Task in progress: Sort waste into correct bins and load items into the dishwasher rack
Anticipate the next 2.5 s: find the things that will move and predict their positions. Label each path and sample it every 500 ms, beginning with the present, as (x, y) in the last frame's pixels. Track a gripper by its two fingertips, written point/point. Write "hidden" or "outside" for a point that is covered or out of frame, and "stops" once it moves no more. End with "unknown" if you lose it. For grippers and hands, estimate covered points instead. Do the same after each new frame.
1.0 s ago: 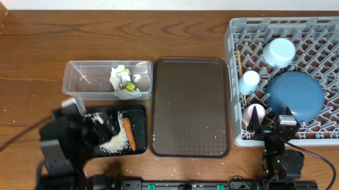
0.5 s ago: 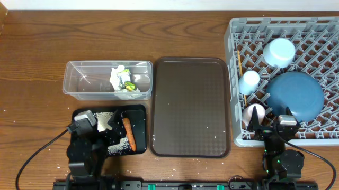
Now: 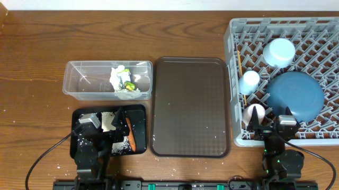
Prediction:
robot's left gripper: (101, 113)/(121, 109) (105, 110)/(129, 112) stops

